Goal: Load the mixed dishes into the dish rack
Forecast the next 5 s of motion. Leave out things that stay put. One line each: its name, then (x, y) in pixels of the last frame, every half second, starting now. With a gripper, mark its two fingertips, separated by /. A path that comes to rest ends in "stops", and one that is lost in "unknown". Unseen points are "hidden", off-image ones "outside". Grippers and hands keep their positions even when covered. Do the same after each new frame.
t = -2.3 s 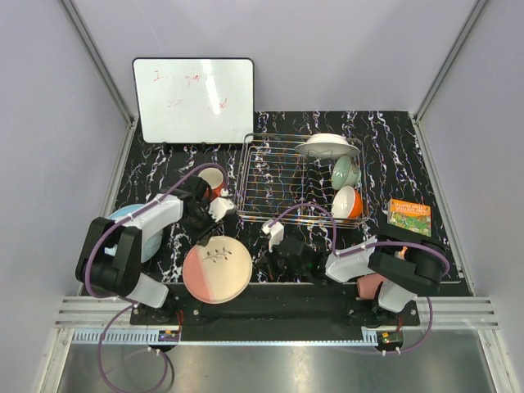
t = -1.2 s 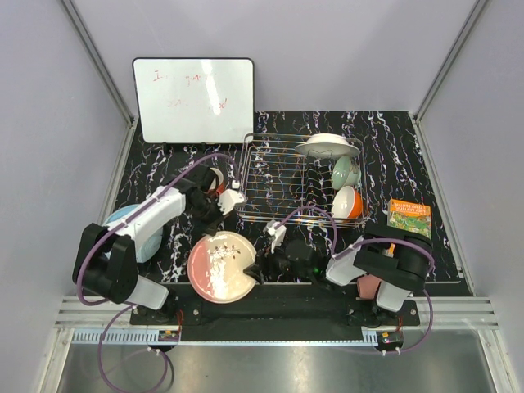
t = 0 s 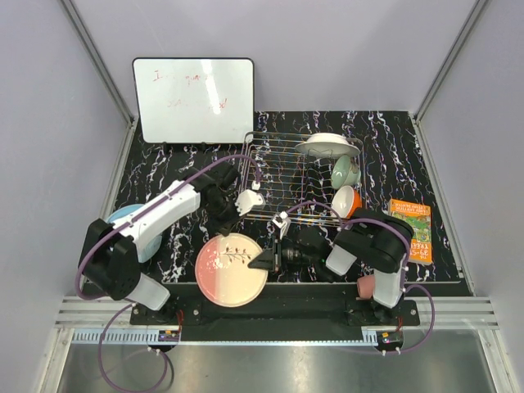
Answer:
pink and cream plate: (232, 270) (247, 254) (266, 220) (301, 185) (318, 170) (318, 175) (317, 179) (318, 177) (321, 178) (322, 186) (320, 192)
robot's left gripper: (228, 234)/(228, 234) (224, 211)/(232, 226) (209, 183)/(226, 201) (207, 187)/(225, 204) stops
robot's right gripper: (250, 264)/(251, 263) (266, 252)/(267, 250) (283, 215)/(285, 211) (306, 184)/(307, 180) (321, 173)/(322, 169) (322, 182)/(322, 178) (321, 183)/(322, 179) (323, 176)/(324, 172) (324, 177)/(324, 173) (330, 189)/(330, 185) (325, 191)/(325, 187)

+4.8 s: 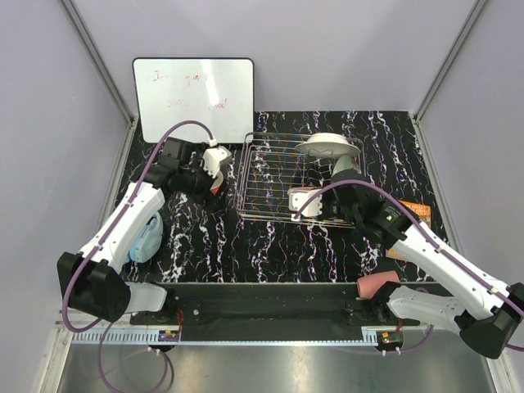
orange mug: (212, 184) (212, 184) (212, 184) (212, 184) (212, 184) (212, 184) (212, 184) (212, 184) (209, 186) (209, 185) (217, 173)
robot's left gripper: (208, 190)/(225, 207) (208, 190)/(225, 207) (207, 190)/(225, 207) (206, 190)/(224, 207) (206, 191)/(223, 208) (205, 190)/(223, 208) (178, 175)/(201, 189) (183, 174)/(204, 183) (193, 177)/(206, 181) (200, 185)/(201, 185) (207, 154)/(208, 154)
robot's right gripper: (328, 191)/(328, 186) (322, 191)/(321, 187) (316, 190)/(316, 186) (312, 189)/(312, 185) (313, 197)/(315, 175) (321, 195)/(331, 165) (320, 177)/(336, 165) (314, 177)/(322, 172) (309, 181)/(317, 175) (305, 184)/(317, 176) (260, 182)/(279, 176)

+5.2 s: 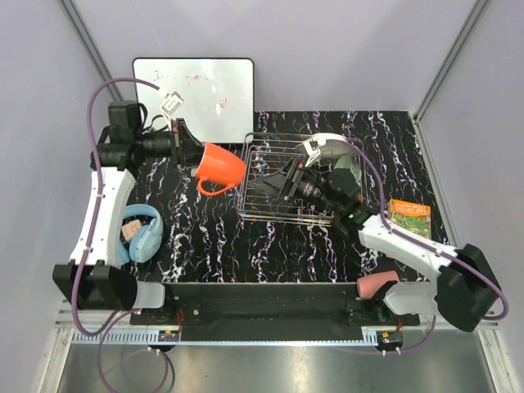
orange mug: (220, 168) (221, 170) (220, 170) (223, 173) (224, 173) (238, 170) (244, 146) (255, 153) (265, 156) (268, 161) (270, 164)
robot's left gripper: (218, 157)/(218, 157) (222, 163)/(222, 164) (222, 163)/(222, 164) (228, 167)/(228, 167) (228, 167)/(229, 167) (225, 168)/(226, 173) (213, 177)/(225, 184) (223, 184)/(241, 196) (225, 184)/(244, 198) (228, 188)/(247, 202) (235, 197)/(252, 215)
robot's right gripper: (250, 182)/(259, 183) (251, 171)/(247, 175) (244, 173)/(241, 178) (228, 172)/(224, 176) (223, 178)/(219, 182) (233, 177)/(239, 176) (239, 154)/(260, 151) (250, 160)/(273, 154) (257, 160)/(280, 153) (259, 163)/(281, 157) (262, 169)/(283, 162)

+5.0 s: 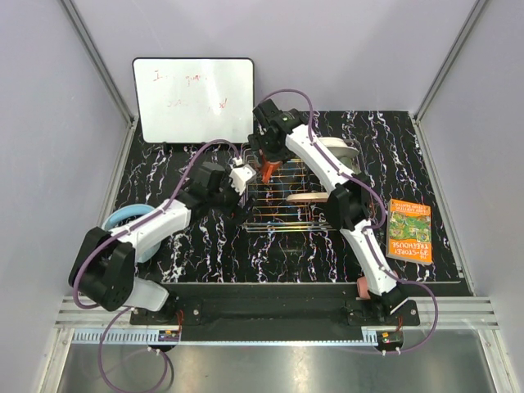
robot's left gripper: (235, 197)/(252, 215) (231, 198)/(247, 218) (226, 196)/(244, 216) (225, 195)/(243, 214) (220, 191)/(239, 209) (211, 187)/(231, 205) (210, 178)/(230, 196) (214, 178)/(233, 198) (298, 201)/(296, 233) (346, 245)/(327, 268) (354, 256)/(354, 279)
robot's right gripper: (262, 169)/(283, 162) (260, 176)/(280, 169) (258, 177)/(278, 170) (254, 178)/(277, 168) (260, 175)/(284, 162) (314, 187)/(347, 180) (353, 227)/(378, 250) (365, 218)/(382, 246) (424, 173)/(446, 200) (436, 190)/(459, 204) (425, 189)/(451, 203)

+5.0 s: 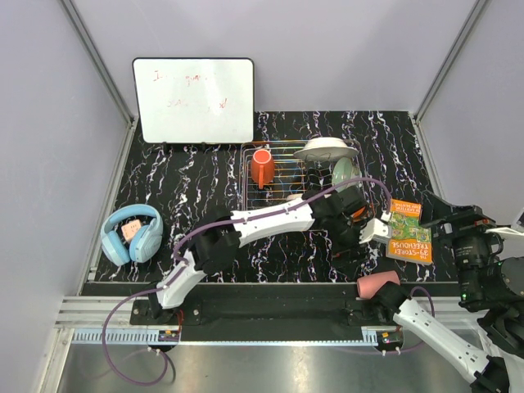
pink cup: (377, 285) (377, 285) (379, 285) (380, 285) (379, 285) (370, 280) (339, 253) (304, 241) (282, 225) (275, 219) (278, 214)
robot's left gripper: (356, 253)/(354, 277) (368, 262)/(374, 285) (361, 272)/(367, 296) (364, 279)/(369, 302) (367, 278)/(372, 301) (360, 278)/(361, 295) (323, 249)/(328, 264) (289, 239)/(291, 256) (267, 217)/(267, 238) (260, 210)/(260, 232) (264, 206)/(264, 228)
robot's right gripper: (425, 189)/(451, 203) (431, 192)/(456, 205) (438, 192)/(463, 205) (440, 195)/(465, 208) (441, 195)/(466, 208) (440, 195)/(466, 208) (430, 196)/(456, 208) (371, 200)/(399, 208) (329, 207)/(347, 210) (297, 213)/(308, 214) (284, 214)/(293, 216)

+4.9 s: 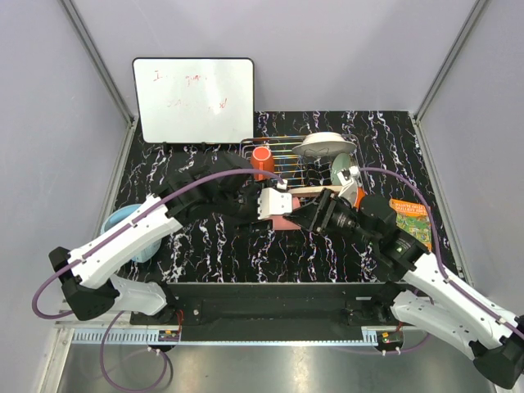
pink cup: (278, 214) (281, 214) (282, 214) (274, 196) (265, 182) (262, 177) (261, 176) (251, 167) (241, 181) (254, 185) (259, 197)
robot's left gripper: (263, 206)/(264, 228) (268, 206)/(269, 227) (226, 133)/(246, 151) (255, 159)/(254, 152) (251, 168)/(249, 166) (252, 176)/(252, 176) (261, 175)/(262, 175) (249, 166)/(253, 167) (231, 176)/(246, 185) (247, 177)/(262, 192) (251, 189)/(264, 204)
robot's right gripper: (284, 215)/(294, 217) (281, 212)/(282, 212) (288, 213)/(289, 213) (275, 190)/(275, 190) (266, 177)/(266, 177) (265, 174)/(264, 173) (263, 172)/(263, 172) (268, 173)/(264, 173) (316, 194)/(319, 184) (332, 206)/(340, 199) (338, 211)/(347, 205)

